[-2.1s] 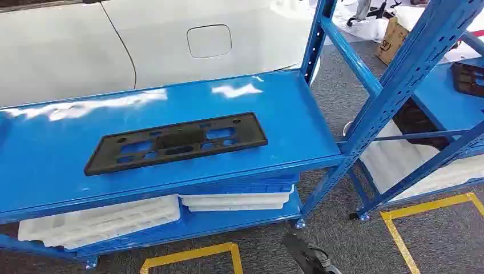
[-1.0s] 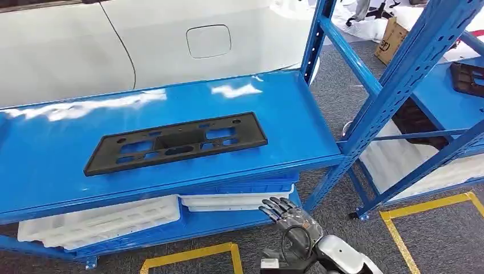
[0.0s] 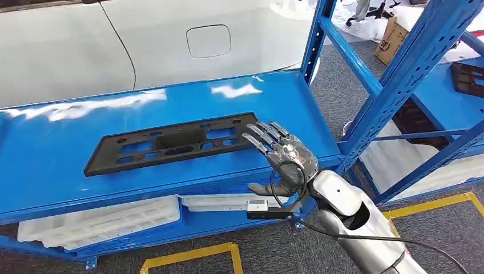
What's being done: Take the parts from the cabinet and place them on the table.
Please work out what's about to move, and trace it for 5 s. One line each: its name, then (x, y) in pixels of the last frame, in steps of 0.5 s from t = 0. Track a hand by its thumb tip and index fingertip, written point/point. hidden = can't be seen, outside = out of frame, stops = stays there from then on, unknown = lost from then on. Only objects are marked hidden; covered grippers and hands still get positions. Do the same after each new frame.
right robot hand: (248, 185)/(243, 135) (220, 195)/(213, 141) (192, 205)/(184, 146) (183, 212)/(171, 155) (179, 220)/(162, 163) (182, 206)/(161, 160) (187, 190)/(162, 152) (192, 179)/(167, 140) (202, 169)/(182, 129) (207, 167)/(190, 126) (202, 173)/(184, 134)

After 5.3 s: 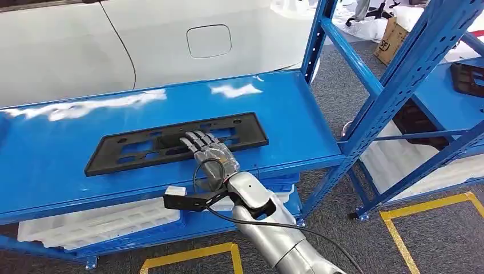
black license plate holder: (177, 142) (177, 142) (177, 142) (177, 142) (179, 140) (184, 128) (197, 125) (209, 127) (211, 126) (195, 114) (184, 101)
right robot hand: (199, 177)/(181, 139) (205, 169)/(188, 131) (211, 160)/(196, 124) (222, 149)/(210, 115) (230, 142)/(223, 118) (237, 139)/(232, 119) (249, 141)/(244, 120) (258, 146)/(254, 125) (261, 146)/(255, 124) (256, 131)/(248, 112) (253, 116)/(244, 96)

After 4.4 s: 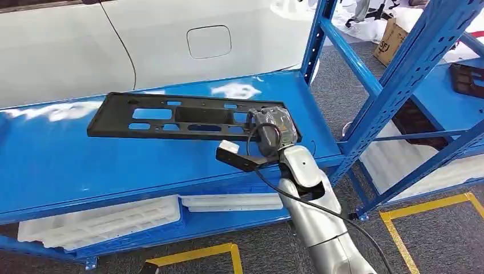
black license plate holder: (197, 117) (185, 101) (182, 104) (180, 108) (181, 108) (182, 110) (150, 176) (127, 237) (125, 252) (125, 258) (125, 261)
right robot hand: (256, 135)/(249, 116) (253, 116)/(244, 96) (254, 117)/(245, 96) (255, 117)/(246, 97) (258, 118)/(248, 97) (258, 120)/(249, 99) (231, 161)/(217, 142) (209, 203)/(192, 187) (205, 220)/(188, 206) (201, 230)/(184, 216) (201, 236)/(184, 223)

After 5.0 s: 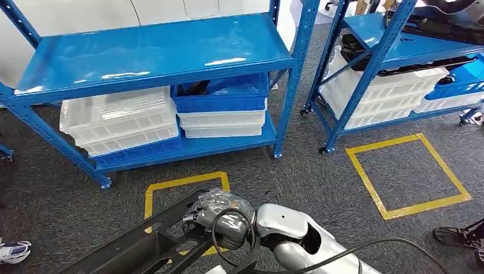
black license plate holder: (125, 261) (130, 265) (129, 266) (129, 266) (134, 264) (137, 263) (139, 261) (141, 260) (142, 259) stops
right robot hand: (201, 236)/(184, 223) (204, 246)/(187, 235) (203, 246)/(186, 235) (203, 245)/(186, 234) (206, 243)/(189, 232) (210, 242)/(192, 230) (213, 242)/(195, 230) (216, 242)/(198, 229) stops

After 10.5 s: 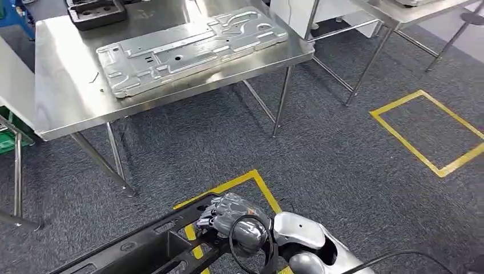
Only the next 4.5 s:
right robot hand: (214, 240)/(197, 227) (218, 240)/(201, 228) (221, 239)/(204, 226) (224, 240)/(207, 227) (223, 240)/(206, 227) (222, 240)/(204, 227) stops

